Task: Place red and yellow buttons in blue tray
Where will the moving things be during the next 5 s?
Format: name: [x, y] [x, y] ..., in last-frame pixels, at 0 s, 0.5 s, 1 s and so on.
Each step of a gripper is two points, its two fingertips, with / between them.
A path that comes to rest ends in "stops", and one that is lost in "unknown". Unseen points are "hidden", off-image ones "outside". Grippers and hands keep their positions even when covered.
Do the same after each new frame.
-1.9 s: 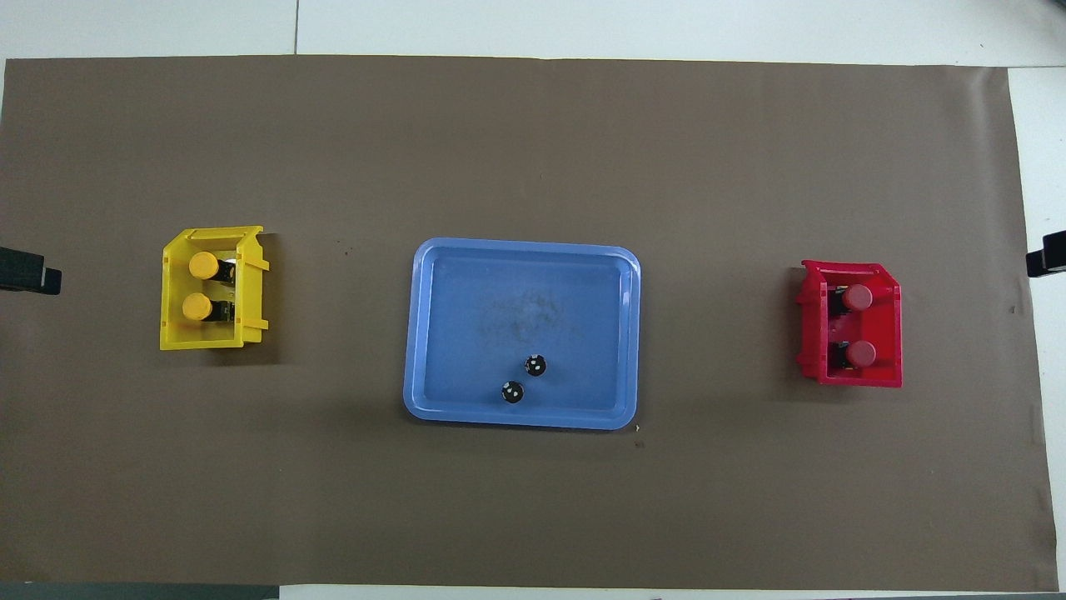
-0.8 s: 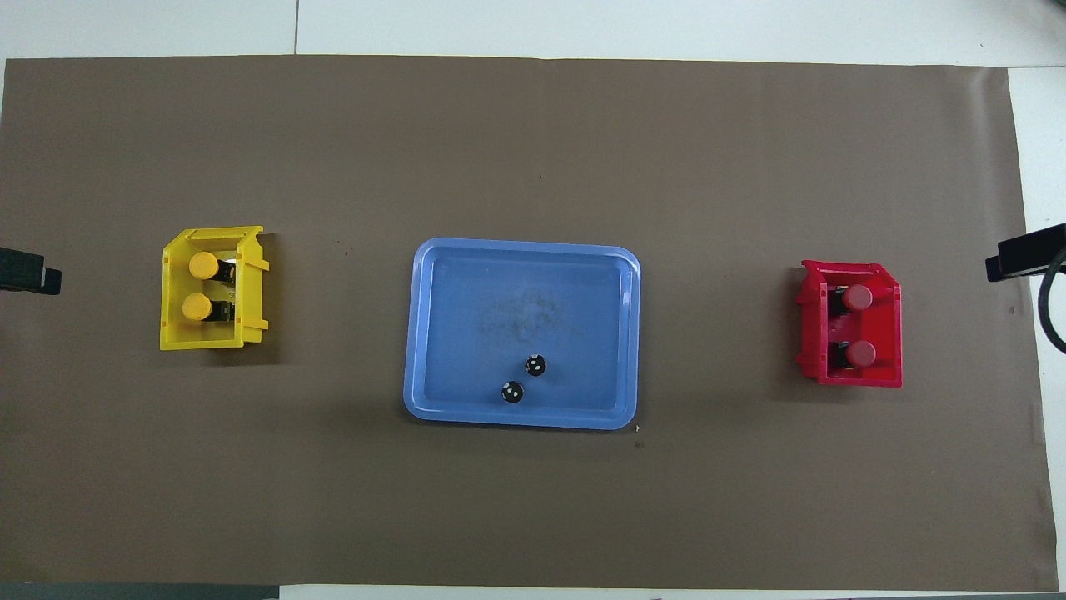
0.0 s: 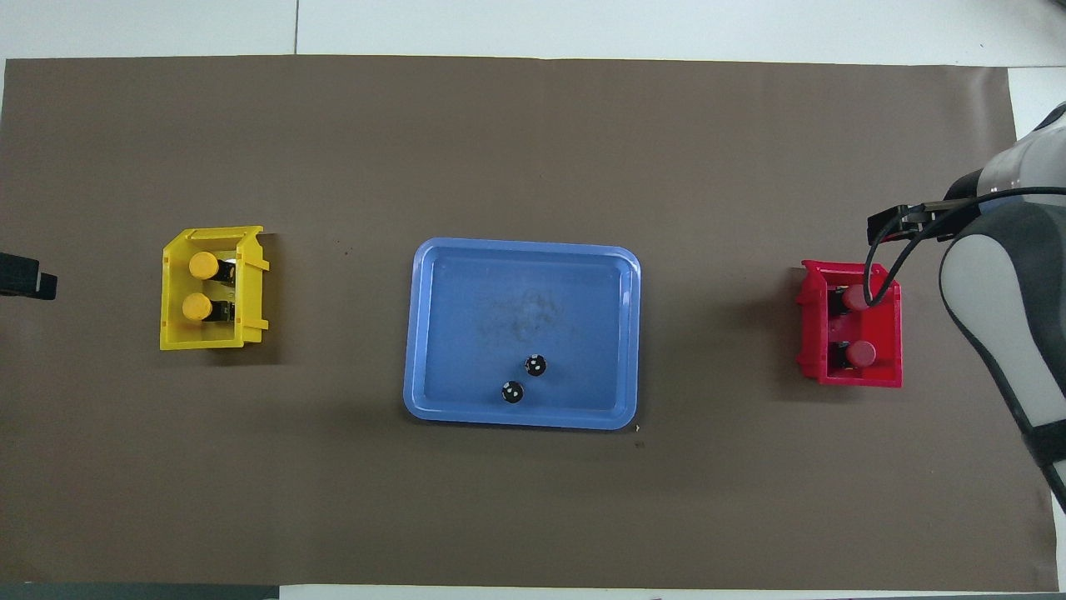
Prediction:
red push button: [853, 298] [853, 298] [853, 298] [853, 298] [853, 298] [853, 298] [861, 284] [847, 238] [615, 255] hidden hidden
robot's left gripper: [43, 286]/outside [34, 289]/outside [44, 290]/outside [44, 294]/outside [40, 300]/outside [38, 295]/outside [40, 287]/outside [137, 257]/[63, 261] [202, 247]/[158, 249] [215, 255]/[173, 258] [221, 259]/[180, 262]
robot's right gripper: [935, 232]/[871, 236] [889, 266]/[834, 267] [878, 281]/[829, 281] [879, 285]/[833, 285] [874, 294]/[830, 294] [868, 295]/[832, 296] [861, 288]/[834, 289] [850, 241]/[818, 242] [630, 247]/[598, 246] [537, 284]/[509, 283] [550, 297]/[523, 295]

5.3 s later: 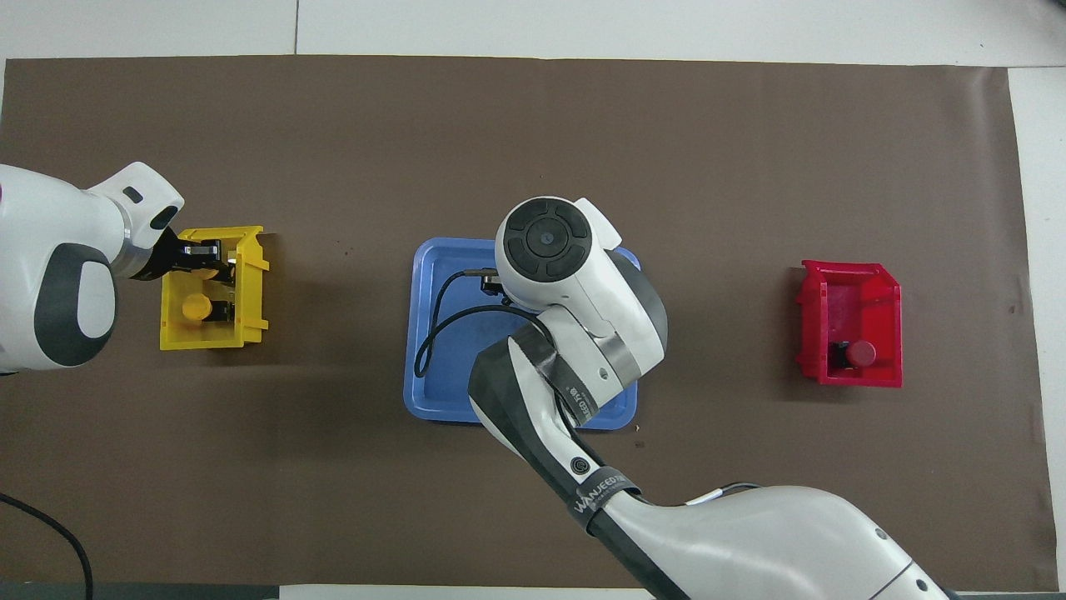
red push button: [855, 353] [855, 353] [855, 353] [855, 353] [855, 353] [855, 353] [857, 355] [870, 332] [723, 297] hidden hidden
yellow push button: [210, 267] [190, 254] [255, 244] [434, 266] [495, 285] [490, 295] stops
robot's left gripper: [218, 261]/[190, 263] [189, 246]/[159, 248] [252, 224]/[221, 228] [465, 255]/[437, 256] [498, 275]/[471, 276] [495, 287]/[469, 287] [502, 289]/[461, 289] [420, 266]/[351, 270] [135, 264]/[49, 257] [85, 271]/outside [134, 258]/[61, 259]
robot's right gripper: [563, 288]/[515, 285] [809, 245]/[752, 246] [881, 332]/[837, 338] [881, 329]/[840, 334] [879, 334]/[837, 338] [872, 341]/[834, 345] [862, 349]/[834, 352] [876, 332]/[848, 335] [760, 271]/[727, 273] [599, 286]/[570, 285] [612, 295]/[585, 295]

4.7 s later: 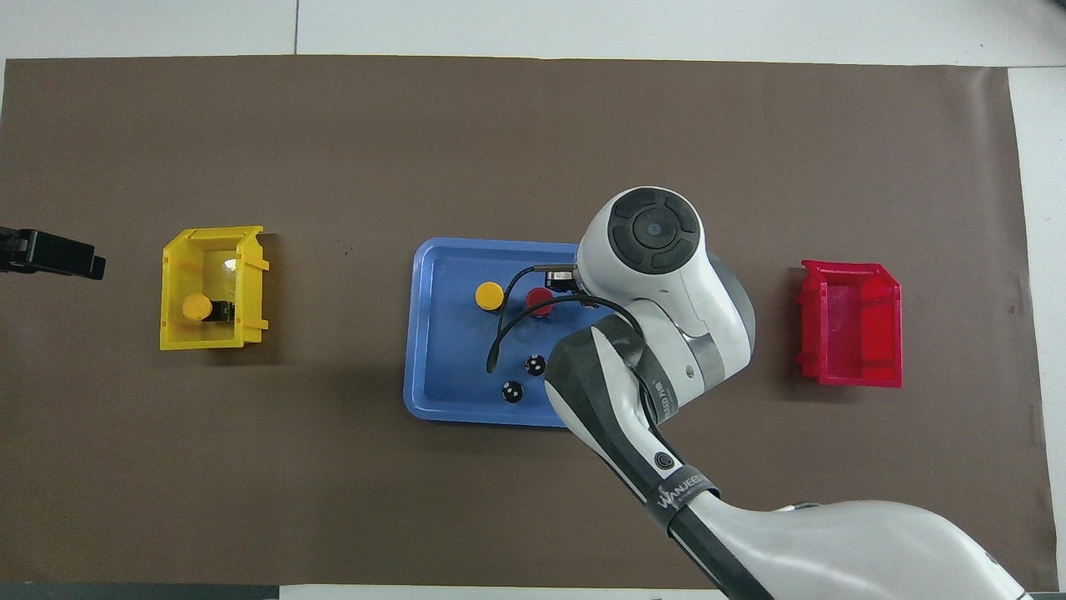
yellow push button: [205, 308] [205, 308] [205, 308] [205, 308] [205, 308] [205, 308] [205, 308] [205, 308] [180, 275] [302, 273] [420, 284]
robot's left gripper: [93, 265]/[5, 260] [149, 270]/[83, 272] [194, 297]/[138, 299] [214, 291]/[162, 293] [217, 291]/[170, 293] [214, 295]/[168, 298] [214, 295]/[169, 297] [218, 299]/[183, 301] [172, 268]/[140, 269] [365, 262]/[336, 263] [435, 272]/[408, 274]
robot's right gripper: [605, 288]/[577, 287] [615, 299]/[586, 300] [666, 263]/[600, 260] [884, 235]/[800, 230] outside/[1001, 245] outside/[1033, 270] outside/[1026, 271] outside/[1016, 263] stops

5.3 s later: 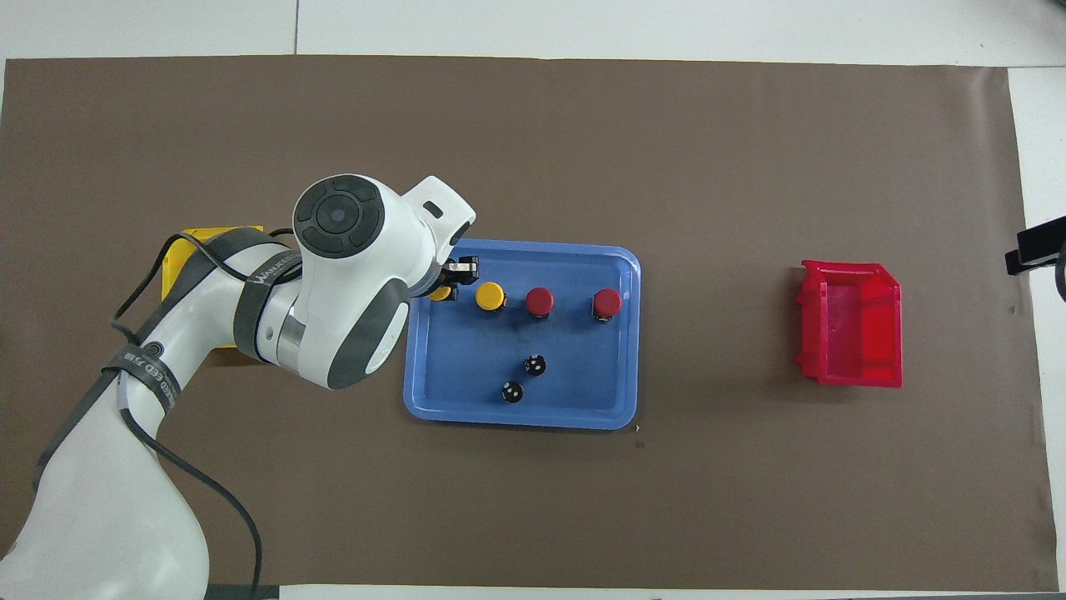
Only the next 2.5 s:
robot's left gripper: [450, 278]/[423, 279] [456, 275]/[427, 277] [457, 263]/[417, 267] [292, 240]/[213, 247] [10, 295]/outside [13, 316]/outside

